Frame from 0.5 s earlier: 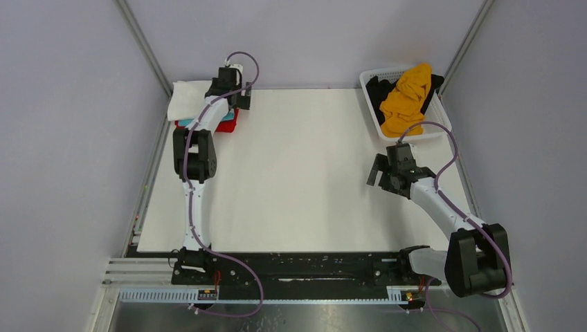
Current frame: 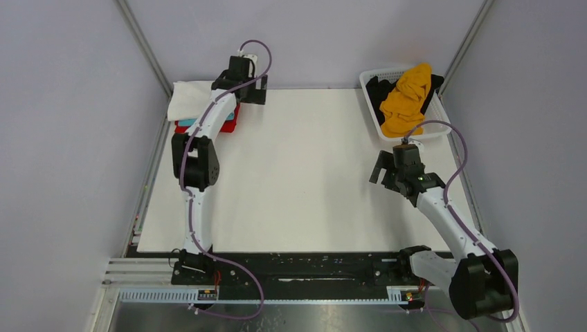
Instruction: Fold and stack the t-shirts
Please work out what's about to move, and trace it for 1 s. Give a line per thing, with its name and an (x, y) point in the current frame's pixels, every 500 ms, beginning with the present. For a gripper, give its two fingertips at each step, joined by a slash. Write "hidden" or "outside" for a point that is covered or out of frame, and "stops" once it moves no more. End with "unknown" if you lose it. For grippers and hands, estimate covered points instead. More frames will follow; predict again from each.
left gripper: (265, 76)/(252, 76) (243, 122)/(231, 125) (233, 139)/(221, 144)

